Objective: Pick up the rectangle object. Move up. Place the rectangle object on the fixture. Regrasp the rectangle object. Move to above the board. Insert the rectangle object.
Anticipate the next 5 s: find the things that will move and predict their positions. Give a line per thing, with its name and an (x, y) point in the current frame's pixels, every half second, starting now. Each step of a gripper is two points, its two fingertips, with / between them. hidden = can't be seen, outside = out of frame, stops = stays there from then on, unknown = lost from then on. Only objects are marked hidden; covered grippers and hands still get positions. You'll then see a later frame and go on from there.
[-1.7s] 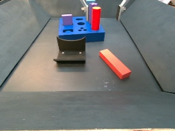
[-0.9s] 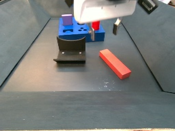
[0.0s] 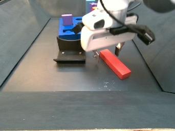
red rectangular block: (115, 64) (114, 64) (113, 64) (114, 63) (116, 56) (119, 45) (121, 33) (110, 24) (100, 14) (89, 4) (82, 9)
gripper: (98, 61)/(115, 55) (101, 62)/(111, 59) (103, 62)/(111, 60) (104, 59)/(112, 57) (105, 54)/(112, 51) (106, 45)/(114, 43) (108, 32)/(116, 30) (107, 17)/(117, 16) (94, 7)/(104, 8) (85, 3)/(94, 4) (77, 3)/(86, 3)

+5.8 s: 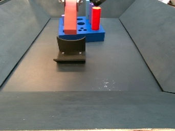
red rectangular block: (71, 16) (72, 18) (73, 20) (73, 28) (72, 36) (72, 41) stops
gripper: (66, 9)/(76, 9) (67, 8)/(77, 8) (67, 8)/(77, 7) (68, 22)/(77, 22) (65, 33)/(80, 32) (61, 22)/(81, 22) (58, 6)/(80, 6) outside outside stops

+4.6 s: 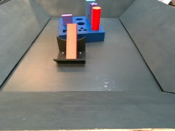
red rectangular block: (72, 41) (72, 41) (72, 41) (72, 41) (72, 41) (72, 41) (72, 41) (70, 36) (67, 22) (64, 9) (65, 2)
gripper: outside outside outside outside outside (59, 16)/(80, 15) (61, 30)/(80, 29) (65, 29)/(74, 29) (62, 13)/(73, 13) outside outside

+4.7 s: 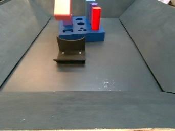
red rectangular block: (63, 4) (66, 1) hidden hidden hidden hidden (83, 1) (78, 3) (72, 5) (70, 6) (67, 7)

